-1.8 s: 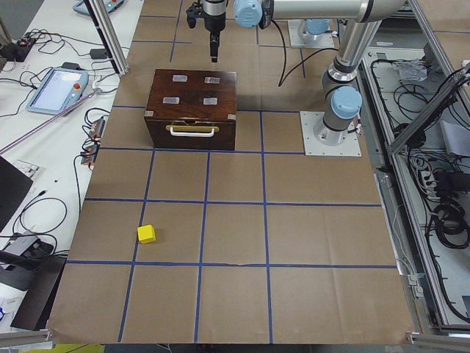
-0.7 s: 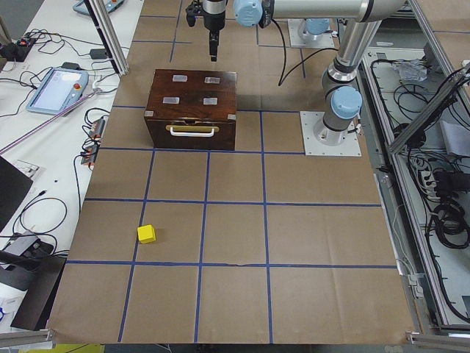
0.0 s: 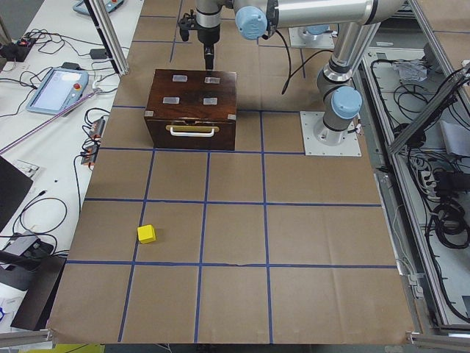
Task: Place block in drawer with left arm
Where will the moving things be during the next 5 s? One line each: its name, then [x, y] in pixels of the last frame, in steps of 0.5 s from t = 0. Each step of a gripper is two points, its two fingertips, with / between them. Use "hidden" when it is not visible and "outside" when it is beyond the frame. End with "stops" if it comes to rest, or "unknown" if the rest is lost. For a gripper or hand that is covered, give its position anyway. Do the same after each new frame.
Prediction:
robot's left gripper: [209, 75]/[209, 59] [206, 98]/[206, 81] [206, 122]/[206, 102] [202, 131]/[202, 110] [197, 137]/[198, 115] [195, 142]/[196, 120] [195, 147]/[195, 125] [193, 150]/[194, 129] [192, 152]/[193, 131] [191, 154]/[192, 133] [190, 155]/[191, 135]

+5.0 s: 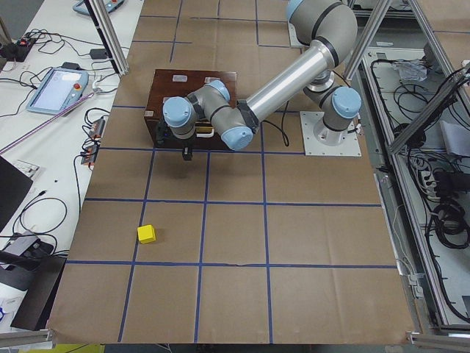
wooden drawer with white handle: [192, 117] [191, 119] [191, 123] [191, 127] [191, 131] [191, 135] [190, 139] [190, 143] stops
robot's left gripper: [190, 155]/[191, 135] [189, 158]/[190, 137] [190, 165]/[192, 144] [190, 169]/[192, 148] [190, 174]/[192, 153] [192, 183]/[193, 162] [193, 186]/[194, 165] [193, 190]/[194, 168] [192, 192]/[195, 171] [190, 189]/[193, 168] [183, 188]/[186, 166]

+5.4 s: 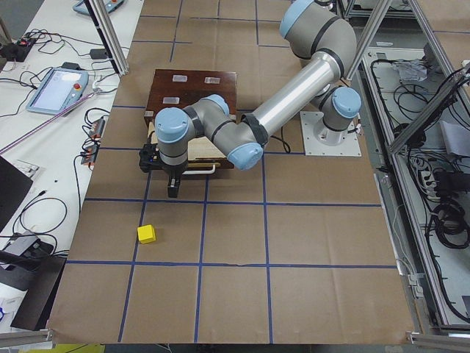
yellow cube: [146, 234] [146, 234] [146, 234] [146, 234] [146, 234] [146, 234] [146, 235] [146, 235] [145, 235] [148, 231] [158, 222]
robot's left gripper: [175, 194]/[178, 172] [158, 211]/[162, 187] [146, 232]/[151, 206] [139, 242]/[143, 216] [141, 241]/[143, 217] [144, 241]/[146, 218] [148, 245]/[149, 222] [149, 244]/[149, 225] [147, 242]/[148, 228] [147, 240]/[148, 225] [156, 231]/[157, 215]

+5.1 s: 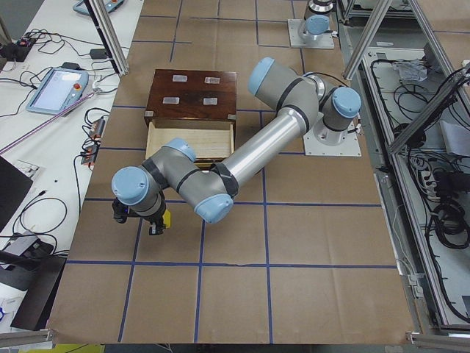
yellow cube: [161, 219] [175, 198] [188, 175] [200, 151] [201, 143] [201, 135] [200, 131] [200, 133] [200, 135] [201, 138] [202, 141]
robot's left gripper: [162, 226]/[163, 211] [179, 205]/[179, 190] [193, 182]/[193, 167] [203, 159]/[202, 146] [203, 144]/[202, 132] [202, 138]/[202, 126] [203, 137]/[203, 125] [202, 140]/[203, 129] [199, 141]/[200, 125] [197, 136]/[198, 117] [201, 124]/[201, 105]

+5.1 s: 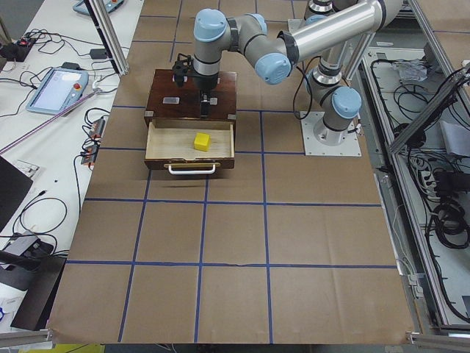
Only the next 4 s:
robot's left gripper: [203, 118]/[203, 99] [212, 94]/[209, 76] [218, 72]/[215, 56] [223, 62]/[220, 46] [226, 61]/[224, 46] [226, 63]/[226, 49] [227, 62]/[229, 48] stops

